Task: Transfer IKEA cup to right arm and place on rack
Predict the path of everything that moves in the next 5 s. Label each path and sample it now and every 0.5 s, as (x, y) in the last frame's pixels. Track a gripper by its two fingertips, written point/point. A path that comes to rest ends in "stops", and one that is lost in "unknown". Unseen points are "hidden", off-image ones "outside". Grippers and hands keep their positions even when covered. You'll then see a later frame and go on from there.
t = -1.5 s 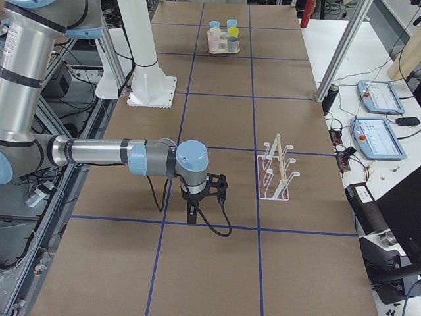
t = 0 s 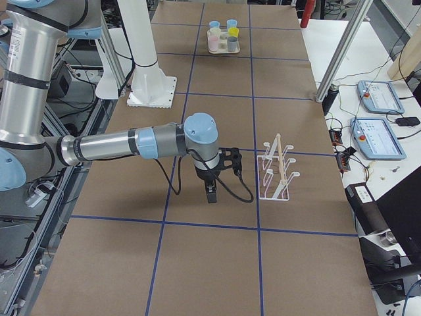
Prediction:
light blue cup: (232, 25) (232, 25) (232, 25) (232, 25) (232, 25) (232, 25) (232, 25) (232, 25) (232, 24) (236, 18) (240, 12)
robot's left gripper: outside outside outside outside outside/(238, 5) (241, 9)/(235, 15) (238, 16)/(232, 21) (236, 20)/(232, 23) (235, 21)/(233, 23) (236, 22)/(236, 22) (243, 10)/(243, 10)
robot's right gripper: (211, 179)/(213, 201) (222, 160)/(229, 182) (223, 144)/(233, 164) (219, 119)/(229, 136) (221, 103)/(228, 119) (219, 96)/(226, 112) (219, 96)/(226, 112) (219, 96)/(226, 112) (220, 96)/(226, 112) (221, 95)/(228, 110) (226, 87)/(234, 101)

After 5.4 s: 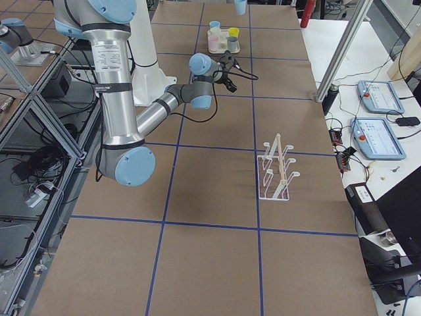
light blue cup: (241, 7) (231, 4) (225, 16) (219, 30) (214, 44) (215, 48) (215, 53) (215, 56) (213, 57) (215, 60) (227, 69)
robot's left gripper: outside/(243, 0) outside (226, 9)/(226, 9) (216, 32)/(216, 31) (216, 43)/(216, 43) (216, 50)/(216, 50) (217, 53)/(217, 53) (217, 55)/(217, 55) (217, 55)/(217, 54) (218, 51)/(216, 46) (226, 41)/(223, 37)
robot's right gripper: (224, 74)/(235, 87) (214, 71)/(227, 81) (209, 68)/(223, 74) (206, 66)/(220, 72) (206, 62)/(220, 68) (206, 60)/(220, 66) (206, 59)/(220, 65) (207, 60)/(221, 65) (207, 60)/(218, 65) (206, 61)/(216, 66) (211, 70)/(221, 74)

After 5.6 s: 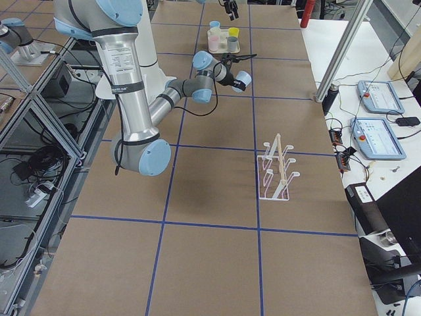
light blue cup: (241, 81) (265, 98) (289, 115) (299, 134) (302, 153) (300, 155) (297, 158) (294, 160) (293, 161) stops
robot's left gripper: (238, 18)/(233, 20) (239, 9)/(234, 13) stops
robot's right gripper: (236, 87)/(245, 90) (259, 105)/(271, 102) (286, 124)/(300, 116) (300, 146)/(313, 137) (299, 159)/(313, 151) (297, 162)/(310, 154) (294, 164)/(307, 156) (291, 165)/(303, 158) (289, 167)/(302, 160) (288, 166)/(302, 158) (287, 156)/(305, 145)

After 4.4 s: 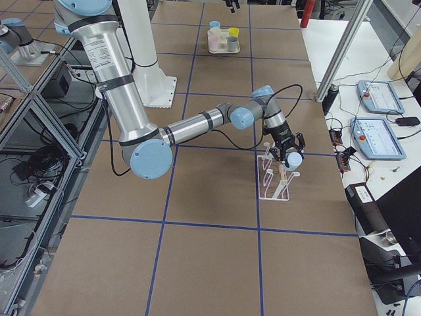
yellow cup: (233, 34) (233, 34) (233, 34) (233, 34) hidden hidden hidden hidden hidden (236, 24) (235, 16)
robot's left gripper: (239, 9)/(234, 13) (239, 9)/(234, 13) (239, 9)/(234, 13) (237, 10)/(233, 15) (236, 17)/(232, 22) (236, 20)/(232, 26) (237, 24)/(233, 30) (237, 29)/(236, 31) (237, 29)/(237, 30) (239, 19)/(239, 19) (238, 12)/(238, 12)
robot's right gripper: (289, 167)/(302, 159) (287, 161)/(305, 150) (280, 137)/(299, 127) (256, 104)/(274, 103) (241, 75)/(255, 79) (234, 66)/(248, 72) (233, 67)/(246, 72) (232, 67)/(245, 73) (230, 68)/(243, 73) (228, 68)/(241, 72) (226, 66)/(239, 70)

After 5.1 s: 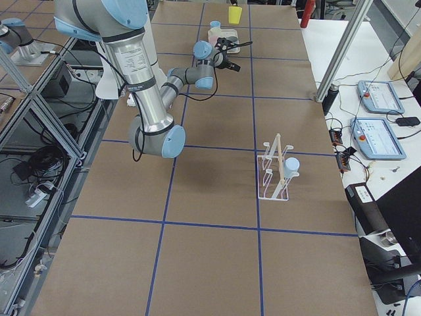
yellow cup: (235, 14) (230, 23) (226, 31) (226, 32) (224, 37) (222, 43) (220, 47) (220, 49) (220, 49) (220, 49) (227, 53)
robot's left gripper: (237, 12)/(237, 12) (232, 22)/(232, 22) (229, 30)/(229, 29) (229, 31)/(228, 31) (226, 34)/(226, 34) (224, 43)/(224, 43) (223, 48)/(223, 48) (223, 49)/(222, 49) (222, 49)/(222, 49) (222, 49)/(222, 48) (226, 46)/(224, 41)
robot's right gripper: (225, 65)/(238, 70) (221, 63)/(234, 68) (217, 60)/(231, 63) (214, 57)/(228, 60) (212, 56)/(227, 59) (211, 55)/(226, 58) (211, 54)/(225, 57) (211, 54)/(226, 57) (213, 54)/(226, 57) (215, 54)/(225, 57) (217, 54)/(227, 56)

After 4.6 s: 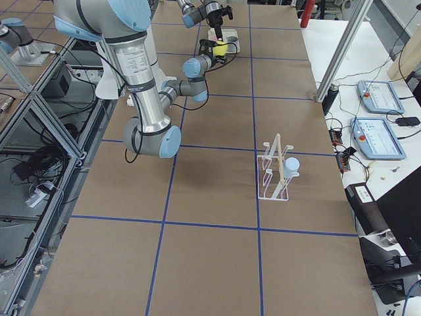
yellow cup: (220, 49) (230, 55) (240, 61) (257, 72) (278, 86) (299, 99) (300, 113) (301, 126) (301, 139) (296, 141) (294, 143)
robot's left gripper: (223, 49)/(222, 47) (229, 44)/(227, 40) (234, 31)/(231, 32) (238, 13)/(233, 19) (238, 5)/(232, 11) stops
robot's right gripper: (215, 54)/(225, 56) (219, 56)/(229, 58) (234, 67)/(244, 67) (254, 81)/(265, 77) (280, 96)/(292, 86) (297, 108)/(309, 97) (301, 116)/(313, 106) (303, 132)/(316, 122) (298, 145)/(310, 136) (294, 148)/(305, 139) (291, 151)/(302, 141)

